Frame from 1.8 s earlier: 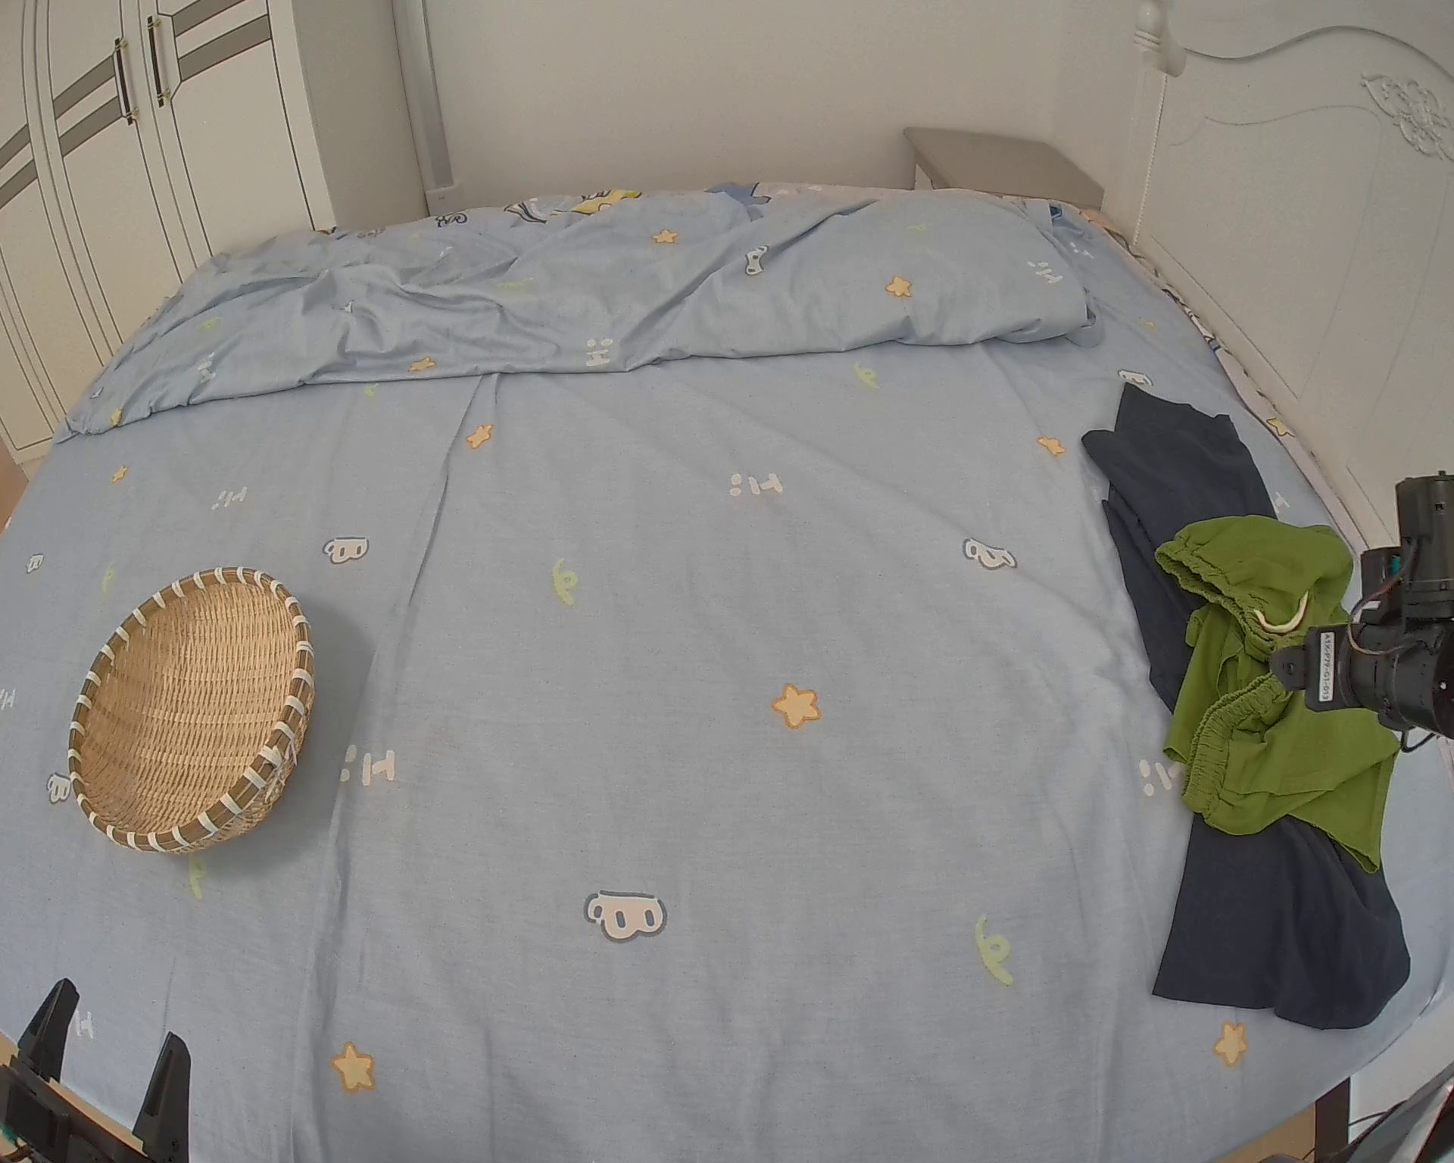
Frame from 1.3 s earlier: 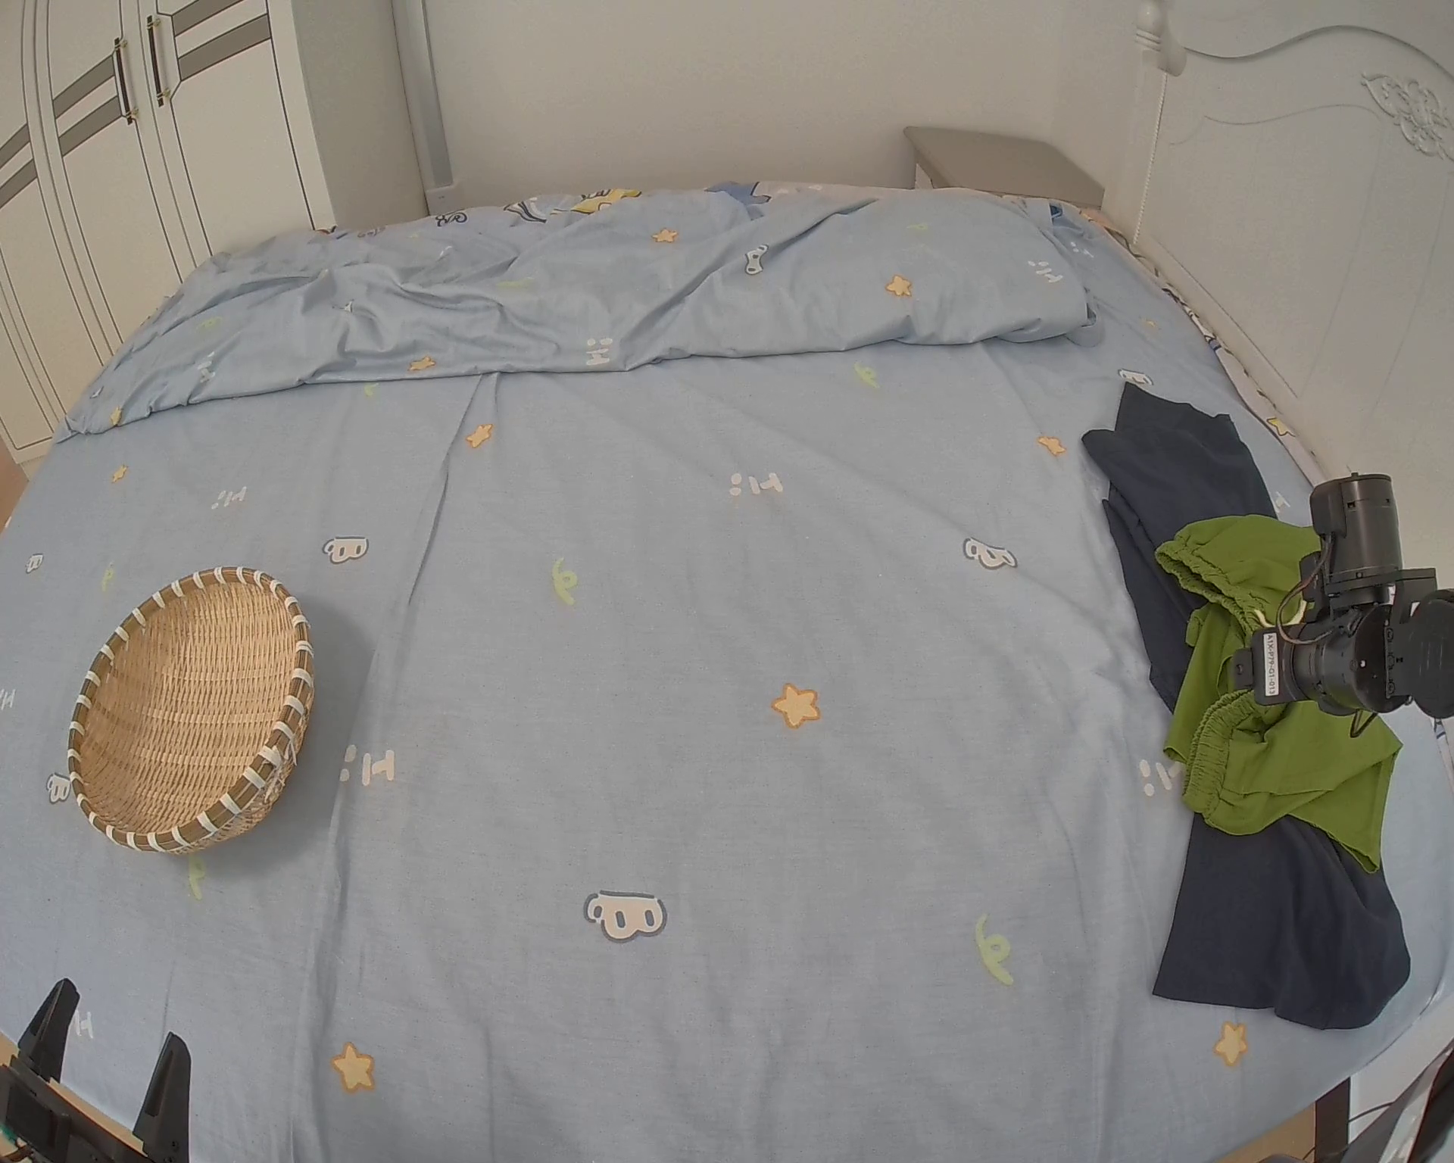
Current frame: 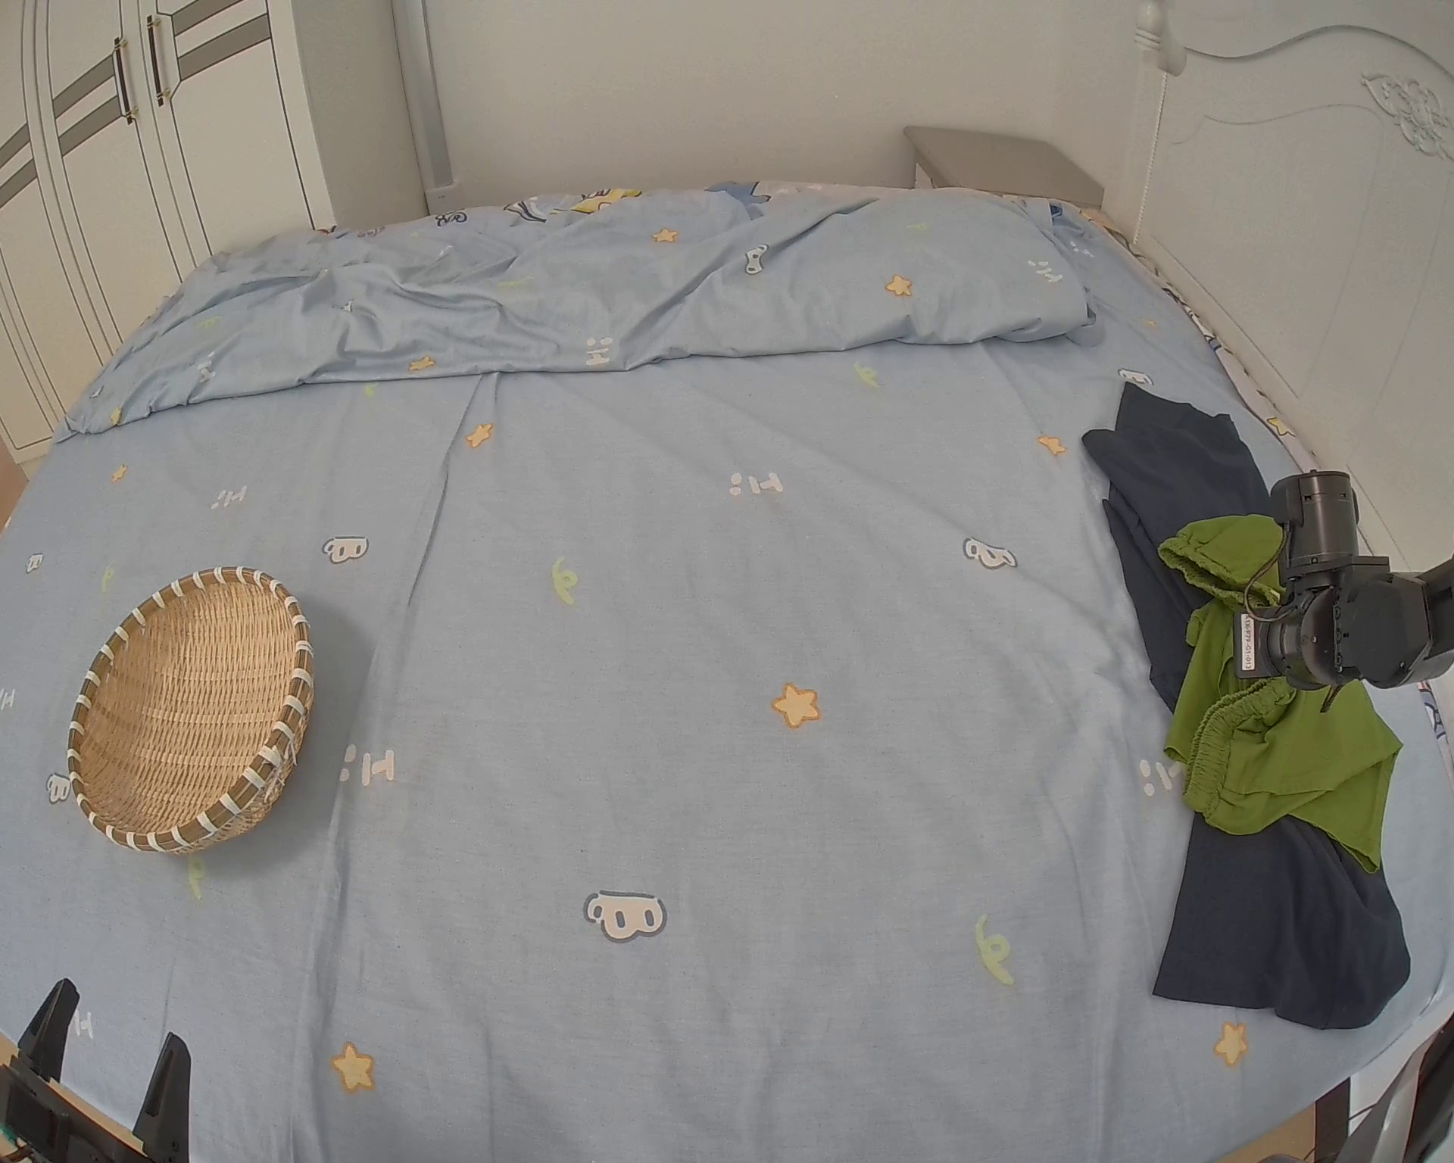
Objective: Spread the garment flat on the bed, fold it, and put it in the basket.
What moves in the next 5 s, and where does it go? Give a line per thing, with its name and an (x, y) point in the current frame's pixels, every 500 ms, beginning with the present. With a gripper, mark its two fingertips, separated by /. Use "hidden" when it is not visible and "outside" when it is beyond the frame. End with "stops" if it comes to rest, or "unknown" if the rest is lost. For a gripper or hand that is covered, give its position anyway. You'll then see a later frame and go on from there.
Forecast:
green shorts: (1277, 684) (1275, 684) (1245, 677) (1075, 715) (904, 753) (834, 770) (828, 783) stops
robot's left gripper: (66, 975)/(168, 1032) (66, 975)/(168, 1031) (66, 975)/(168, 1032) (66, 975)/(168, 1032) (66, 975)/(168, 1031) (66, 975)/(168, 1032) (67, 975)/(169, 1032) outside/(69, 978) (201, 850)/(256, 902) (380, 935)/(442, 968) (451, 947)/(509, 961)
robot's right gripper: (1263, 641)/(1273, 640) (1239, 628)/(1249, 627) (1182, 555)/(1193, 559) (1025, 572)/(1038, 577) (727, 555)/(746, 561) (582, 584)/(602, 590) (468, 675)/(639, 699) (676, 624)/(830, 670) (997, 638)/(1087, 693) (1124, 674)/(1188, 710) (1152, 690)/(1212, 721)

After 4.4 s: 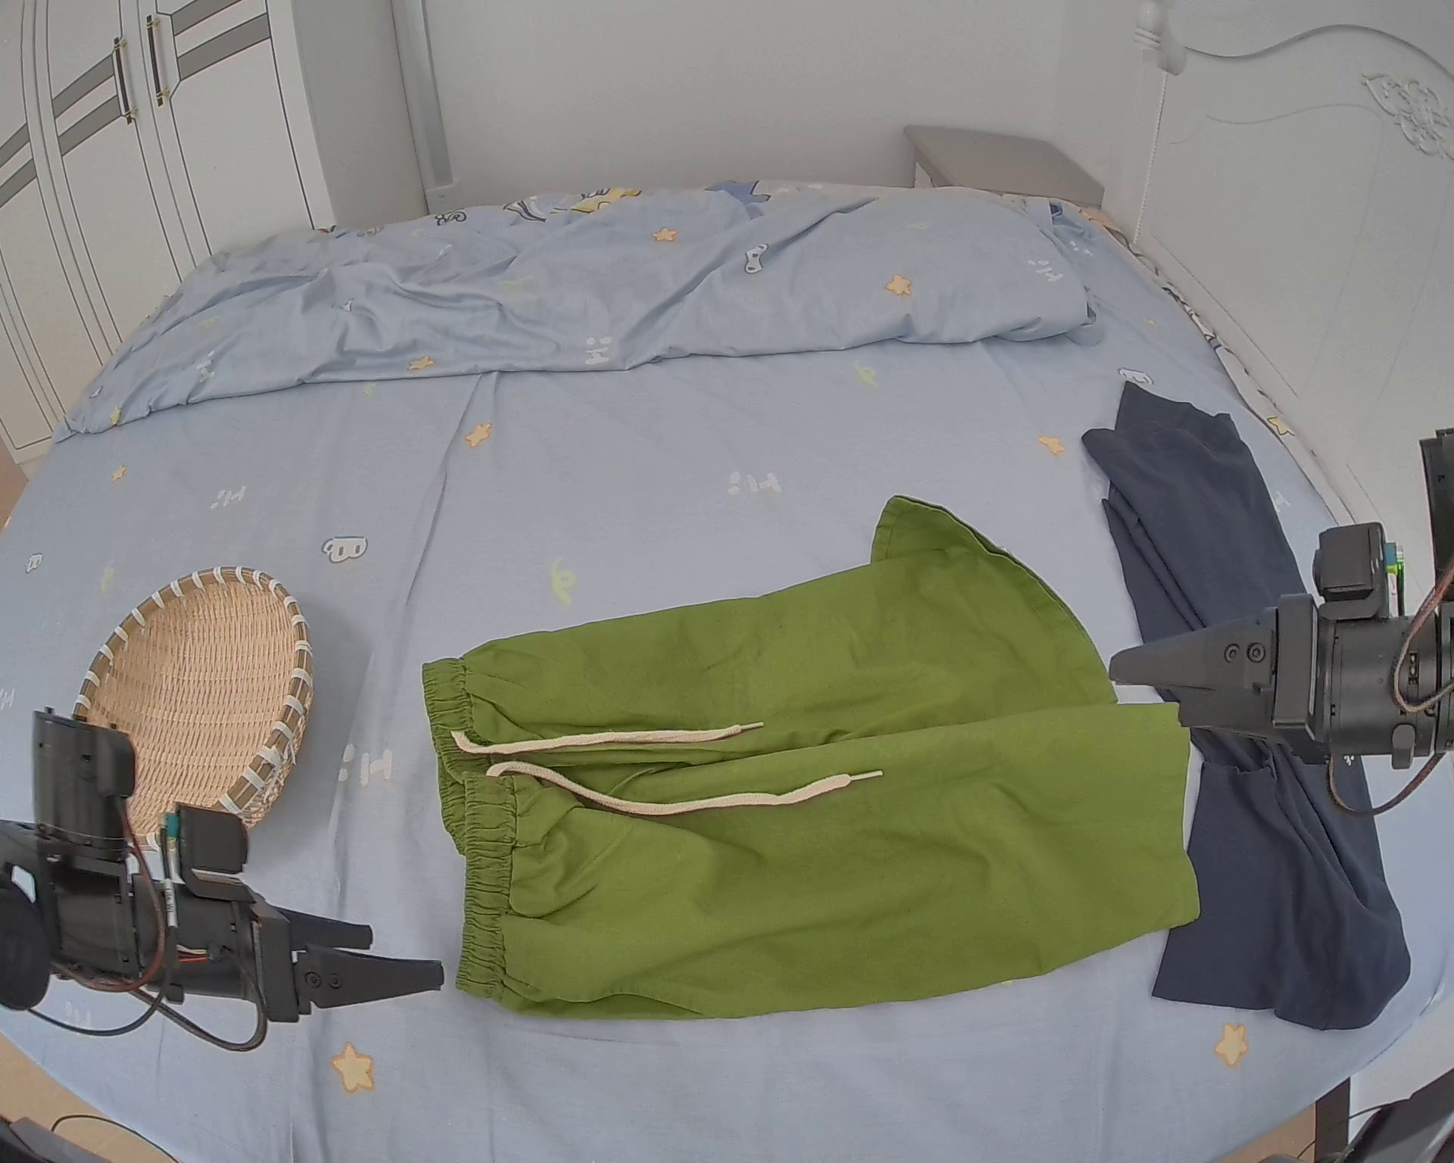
green shorts: (827, 786) (827, 786) (827, 786) (825, 788) (801, 794) (793, 796) (790, 797) (788, 797) (788, 797) (785, 814) (775, 857)
robot's left gripper: (363, 923)/(427, 961) (440, 943)/(498, 959) (470, 961)/(529, 975) (492, 968)/(497, 969) (421, 947)/(424, 946) (395, 935)/(398, 934) (393, 932)/(395, 930) (393, 929)/(395, 928) (393, 928)/(395, 927) (380, 954)/(383, 953) (368, 1079)/(373, 1080)
robot's right gripper: (1108, 668)/(1175, 708) (1151, 690)/(1211, 721) (1155, 685)/(1214, 717) (1162, 697)/(1222, 730) (1161, 825)/(1209, 841) (1120, 954)/(1167, 958) (1087, 964)/(1133, 969) (1075, 963)/(1112, 972) (1098, 964)/(1105, 967) (1112, 987)/(1115, 988) (1118, 1048)/(1121, 1048)

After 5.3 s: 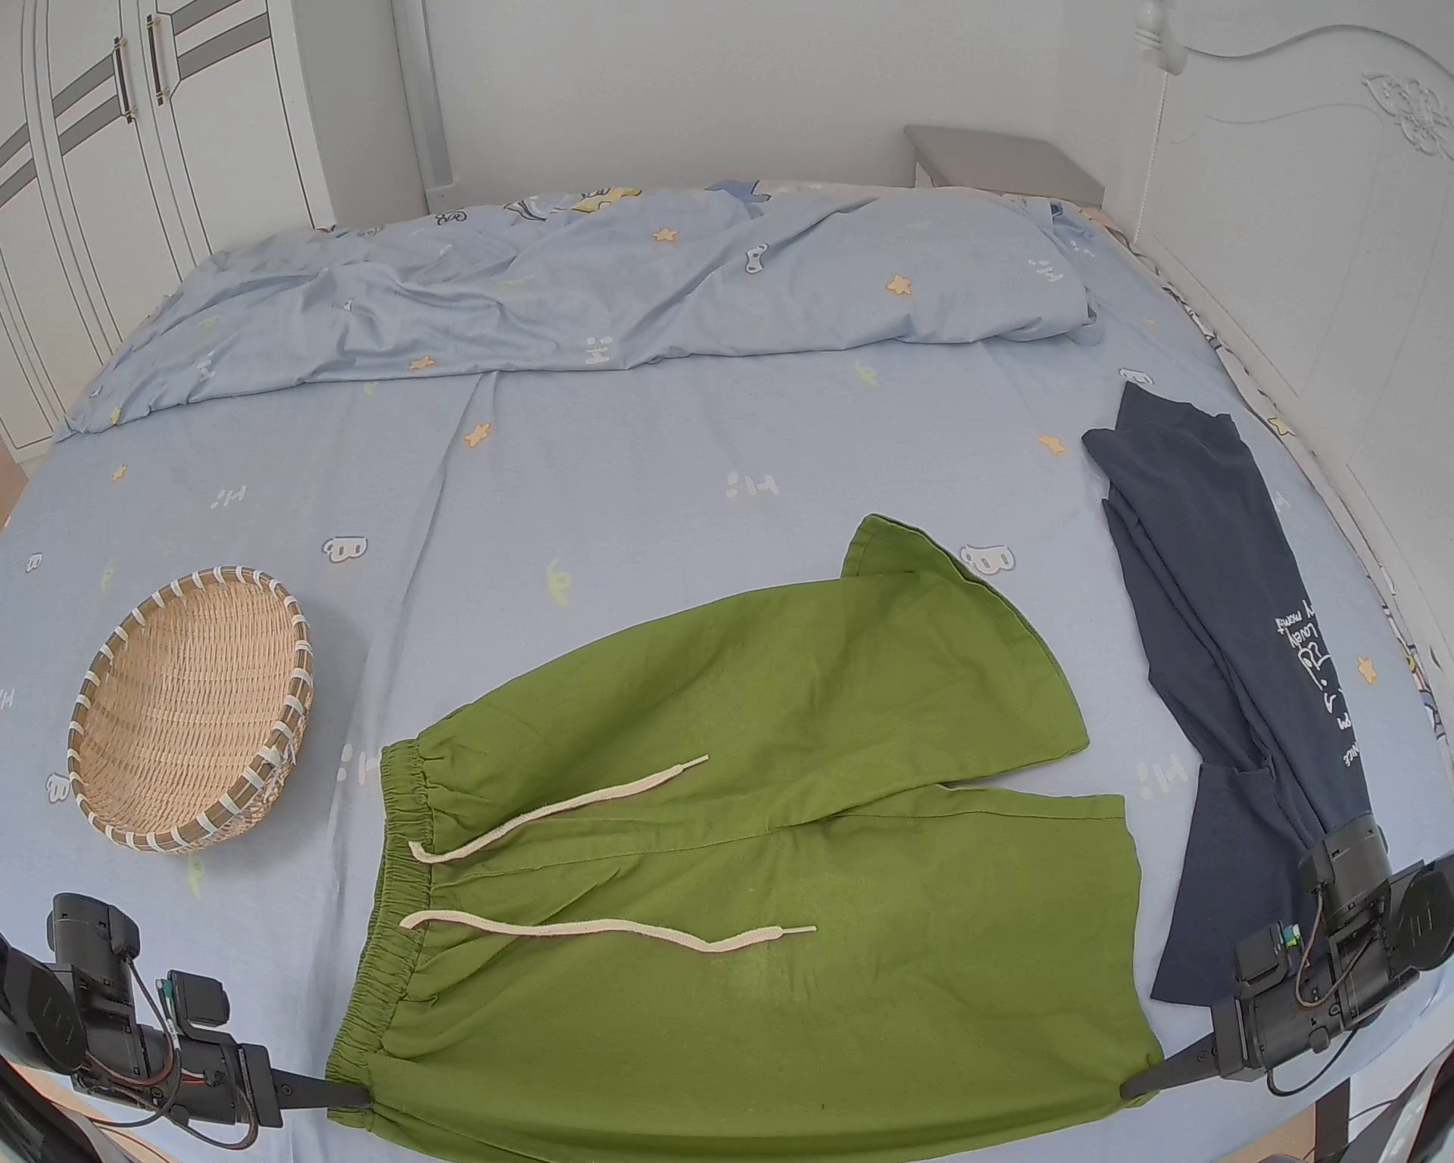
green shorts: (768, 886) (766, 893) (768, 893) (768, 893) (768, 893) (768, 893) (768, 893) (768, 893) (764, 888) (759, 879) (749, 860)
robot's left gripper: (349, 1086)/(354, 1086) (354, 1099)/(359, 1099) (334, 1105)/(388, 1104) (310, 1063)/(358, 1041) (306, 893)/(330, 797) (365, 814)/(395, 716) (388, 773)/(419, 678) (397, 788)/(428, 694) (422, 767)/(436, 729) (418, 684)/(421, 675) (401, 608)/(404, 601)
robot's right gripper: (1122, 1086)/(1125, 1086) (1116, 1111)/(1120, 1110) (1087, 1119)/(1139, 1105) (1121, 1040)/(1169, 1019) (1168, 827)/(1210, 815) (1166, 572)/(1206, 576) (1132, 557)/(1176, 566) (1120, 569)/(1165, 577) (1118, 572)/(1163, 580) (1118, 569)/(1164, 578) (1083, 500)/(1137, 505)

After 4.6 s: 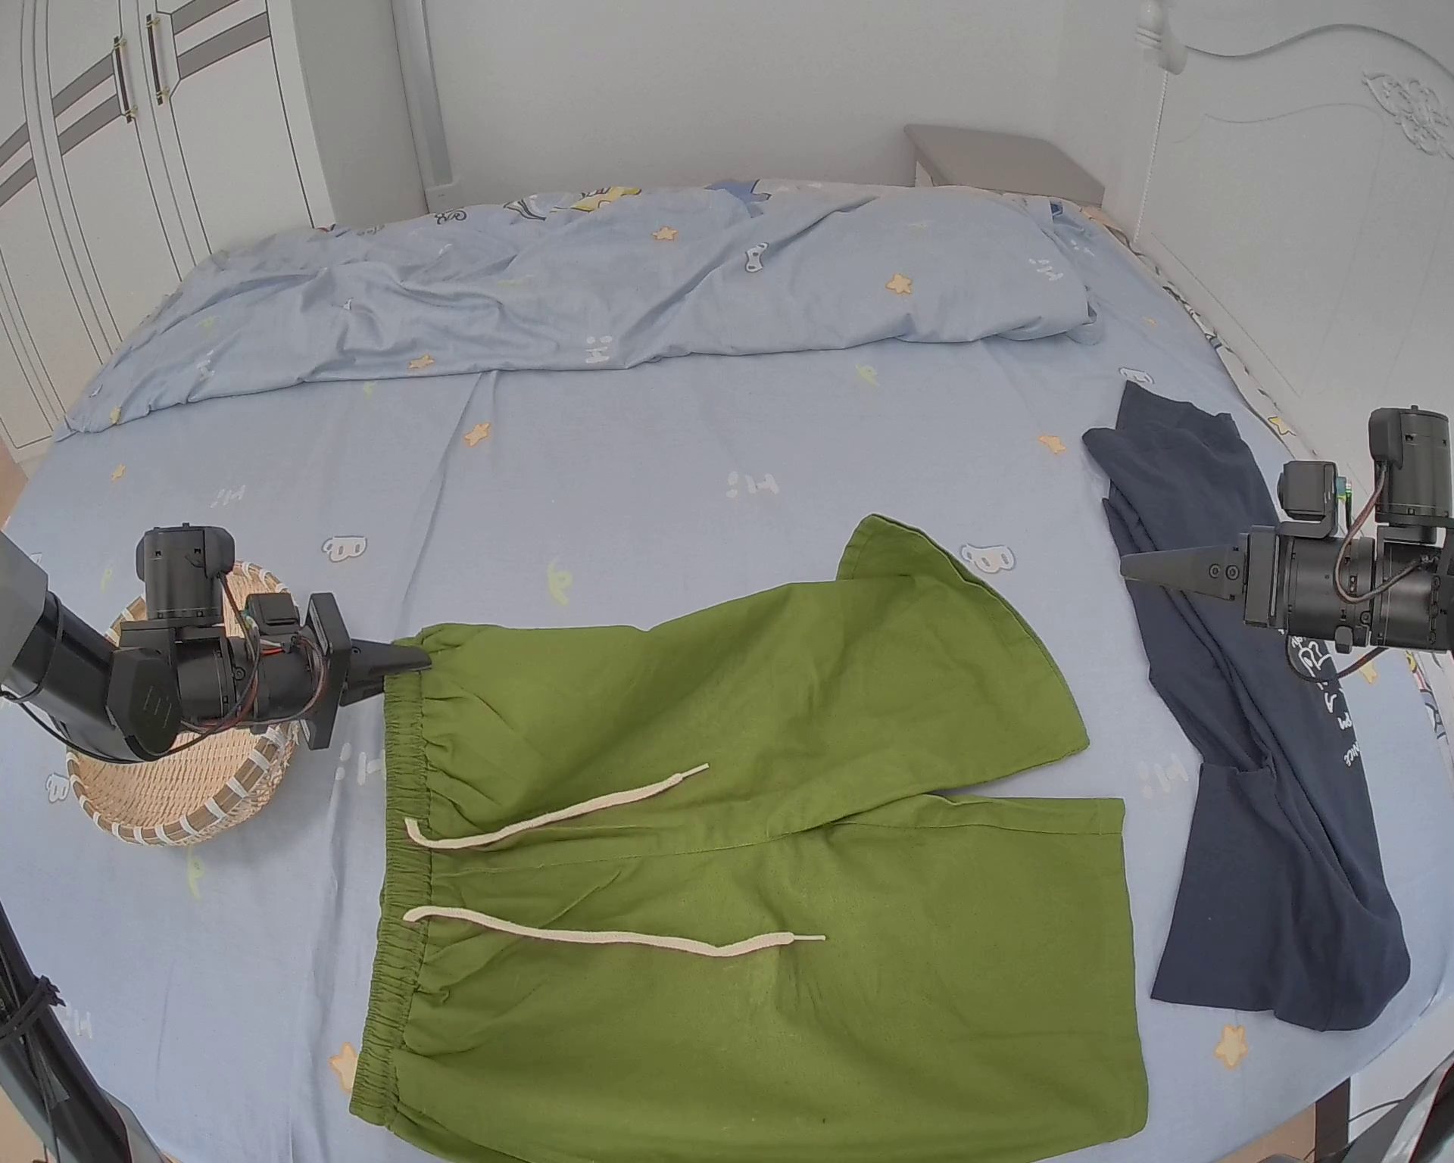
green shorts: (757, 875) (748, 856) (745, 856) (745, 856) (745, 856) (746, 856) (749, 842) (754, 818) (750, 829) stops
robot's left gripper: (415, 661)/(418, 652) (396, 608)/(399, 600) (386, 610)/(390, 602) (388, 613)/(391, 606) (389, 613)/(393, 606) (390, 615)/(394, 607) (389, 593)/(393, 587) (394, 585)/(398, 580) (399, 595)/(411, 580) (375, 605)/(422, 551) (339, 690)/(389, 628)
robot's right gripper: (1119, 568)/(1164, 576) (1059, 487)/(1114, 491) (944, 486)/(1004, 480) (891, 511)/(955, 500) (860, 524)/(925, 513) (884, 532)/(899, 529) (946, 498)/(950, 498) (1003, 491)/(1008, 491) (996, 498)/(1024, 499) (1000, 500)/(1064, 507) (1080, 601)/(1139, 623)

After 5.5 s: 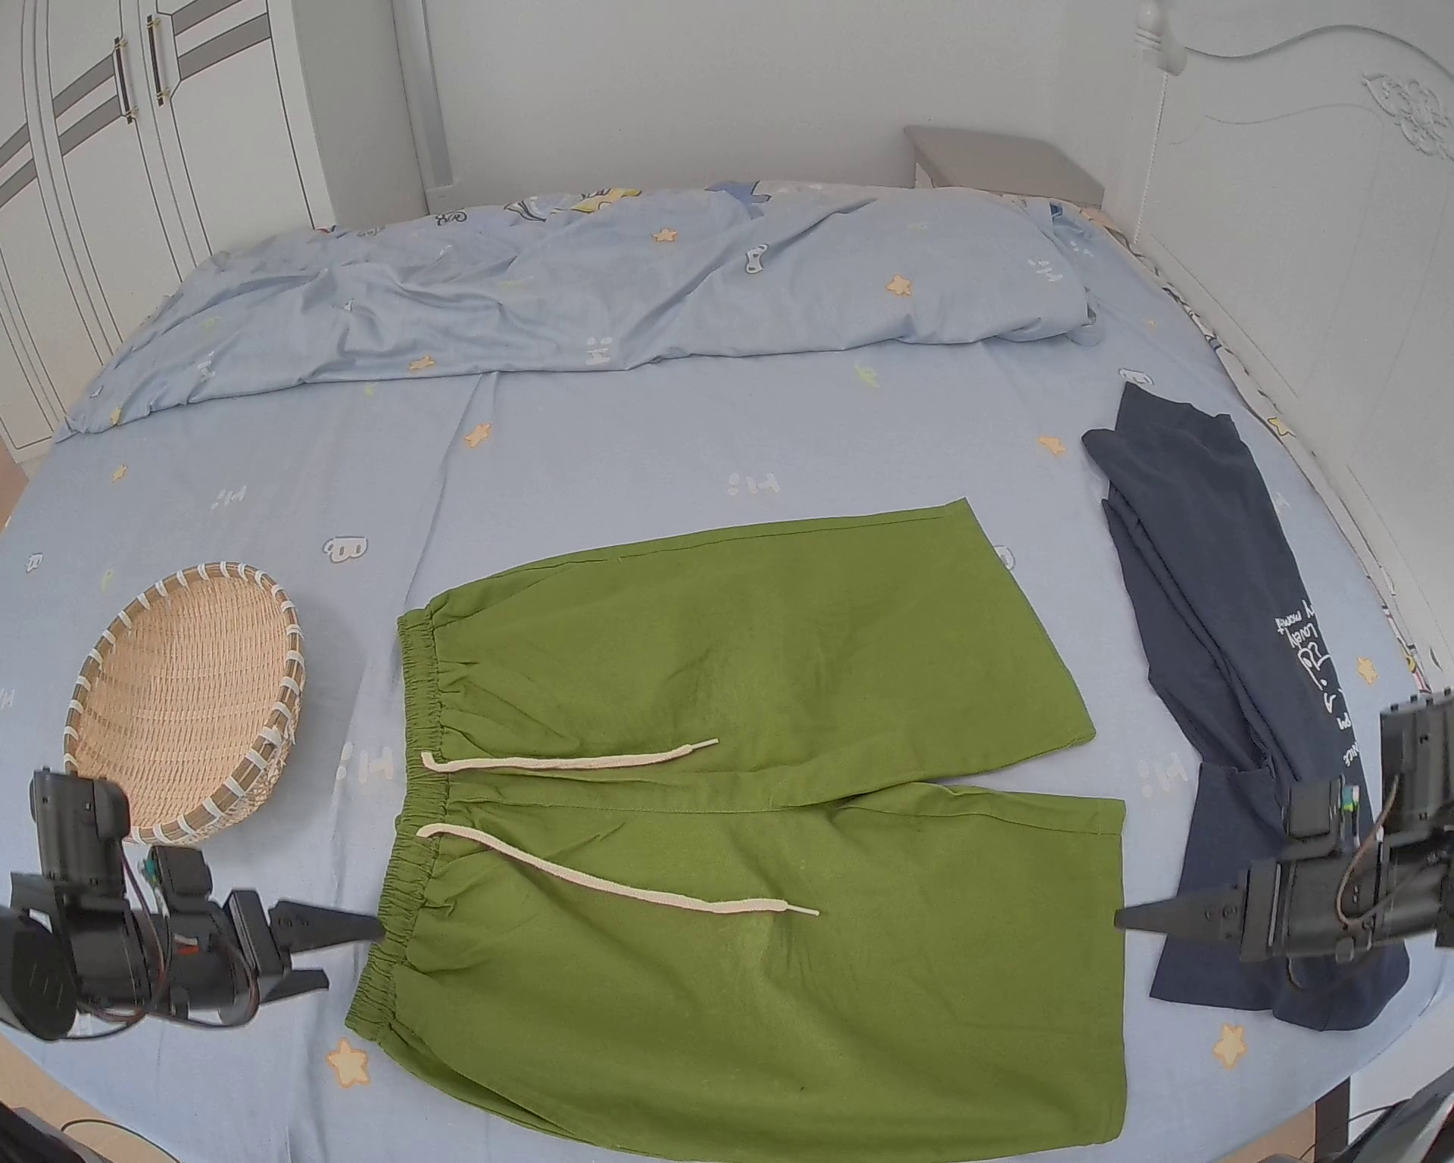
green shorts: (750, 834) (750, 834) (750, 834) (747, 837) (745, 842) (743, 845) (743, 845) (743, 845) (742, 853) (741, 867) (735, 890)
robot's left gripper: (319, 961)/(371, 913) (332, 1039)/(391, 1012) (374, 1001)/(433, 973) (392, 1001)/(398, 998) (370, 1021)/(375, 1018) (371, 1021)/(376, 1018) (366, 1016)/(372, 1014) (367, 1017)/(372, 1014) (366, 1018)/(371, 1015) (357, 1035)/(362, 1031) (344, 1090)/(350, 1088)
robot's right gripper: (1112, 912)/(1164, 910) (1132, 964)/(1172, 938) (1132, 959)/(1170, 930) (1129, 963)/(1168, 934) (1109, 1071)/(1157, 1042) outside/(1130, 1133) outside/(1092, 1135) outside/(1079, 1142) (1045, 1159)/(1054, 1154) outside outside

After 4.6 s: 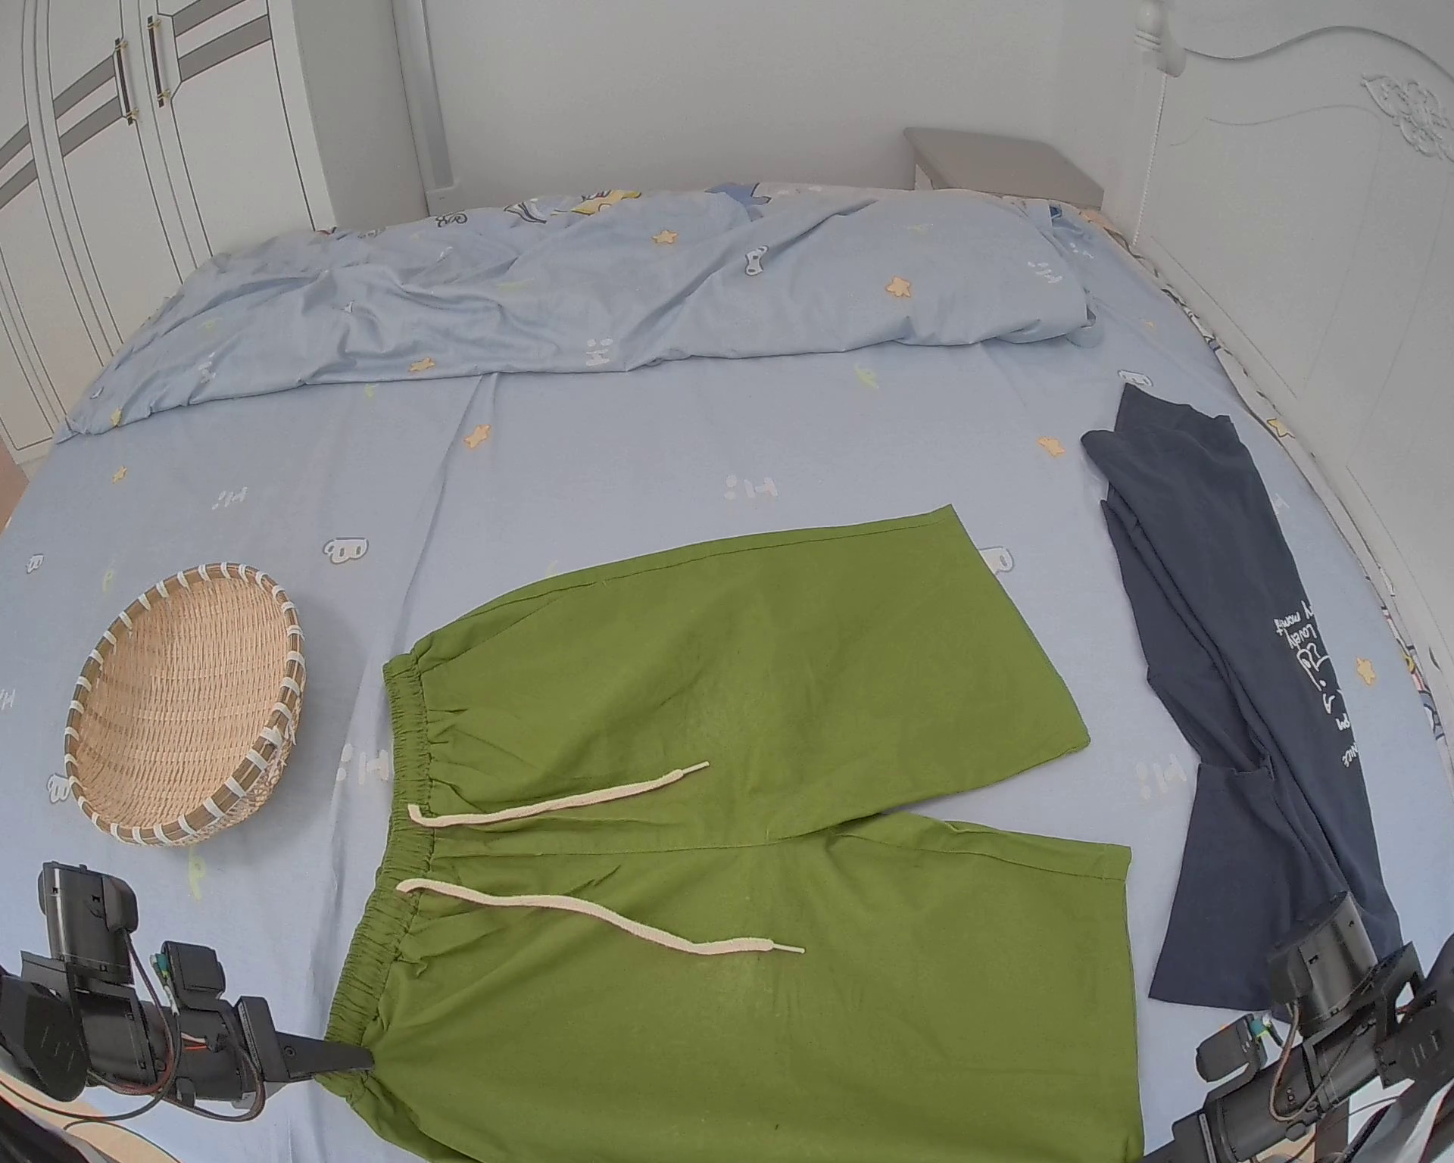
green shorts: (741, 870) (734, 895) (722, 838) (732, 750) (750, 716) (748, 706) (740, 706) (733, 712) (720, 715) stops
robot's left gripper: (355, 1050)/(360, 1047) (339, 1077)/(345, 1075) (298, 946)/(303, 941) (303, 779)/(308, 772) (313, 745)/(318, 736) (326, 733)/(331, 724) (337, 700)/(343, 692) (348, 711)/(354, 703) (332, 745)/(382, 669) (348, 731)/(401, 655) (342, 826)/(397, 776)
robot's right gripper: outside outside (1139, 939)/(1143, 938) (1113, 605)/(1117, 609) (1061, 506)/(1067, 511) (1027, 493)/(1033, 498) (998, 494)/(1003, 498) (983, 508)/(988, 512) (935, 513)/(998, 556) (956, 586)/(1018, 626) (988, 587)/(1047, 627)

